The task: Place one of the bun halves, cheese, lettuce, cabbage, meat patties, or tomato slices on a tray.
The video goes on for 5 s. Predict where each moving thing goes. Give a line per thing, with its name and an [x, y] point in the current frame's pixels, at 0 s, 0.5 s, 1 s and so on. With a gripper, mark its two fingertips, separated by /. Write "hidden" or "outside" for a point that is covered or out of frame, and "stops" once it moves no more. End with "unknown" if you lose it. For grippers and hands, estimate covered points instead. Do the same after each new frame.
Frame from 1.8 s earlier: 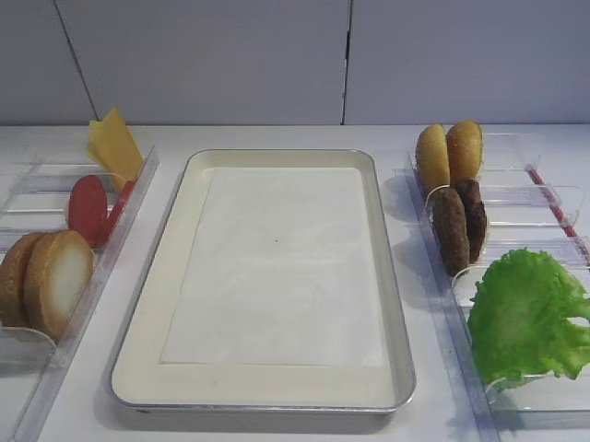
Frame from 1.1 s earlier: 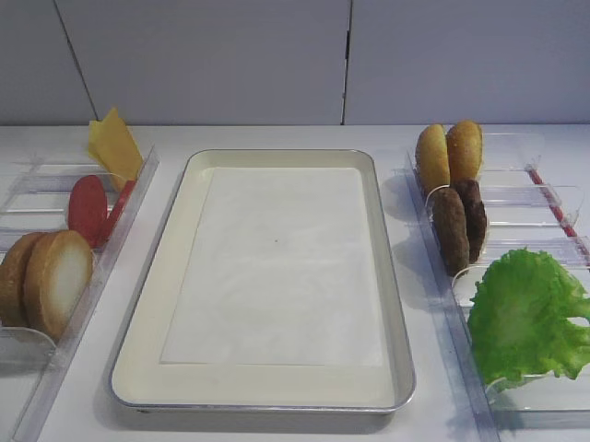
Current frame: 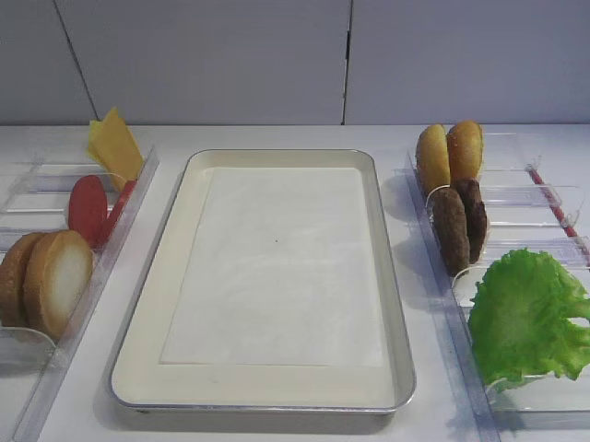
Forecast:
bun half with pale cut face: [58, 285] [58, 285] [58, 285] [58, 285] [58, 285] [58, 285] [58, 285] [58, 284] [59, 281] [53, 270] [47, 259]
robot's left gripper: outside outside/[29, 200] [21, 217]/[67, 211] [35, 227]/[78, 221] [46, 244]/[88, 238] [48, 250]/[80, 247] [42, 253]/[67, 251] [45, 253]/[60, 252] [52, 252]/[66, 250] [37, 247]/[52, 245] [23, 229]/[38, 227]

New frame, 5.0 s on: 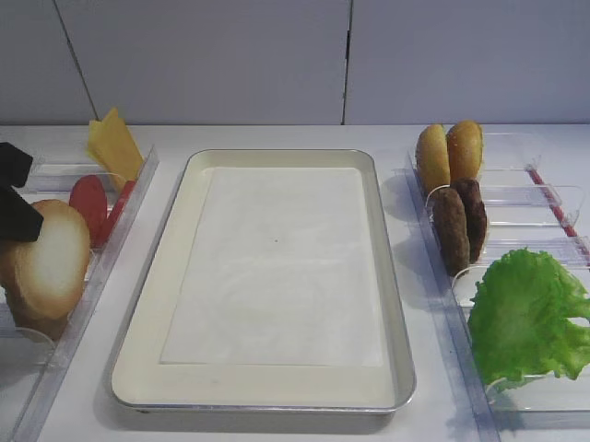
bun half with pale cut face: [47, 259] [135, 256] [223, 253] [269, 268] [281, 279] [281, 285] [283, 288] [283, 290] [279, 299] stops
robot's left gripper: [23, 229]/[38, 227] [91, 164]/[102, 157] [174, 189]/[180, 178] [242, 255]/[249, 246] [253, 270]/[260, 261] [252, 270]/[260, 262] [256, 271]/[263, 264] [252, 276]/[260, 269] [239, 274]/[267, 261] [219, 237]/[248, 231] [37, 122]/[79, 133]

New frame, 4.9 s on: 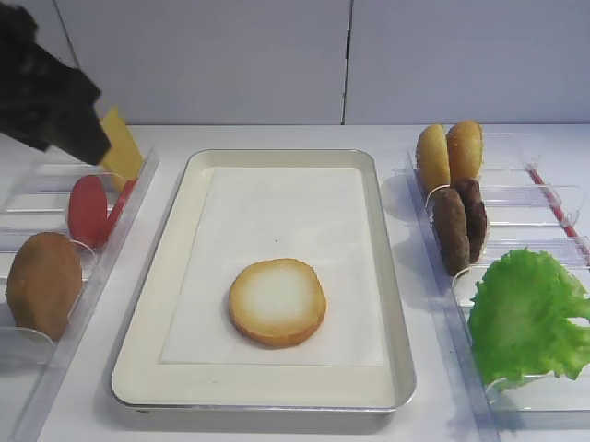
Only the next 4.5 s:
robot's left gripper: [77, 148]/[115, 156] outside outside stops

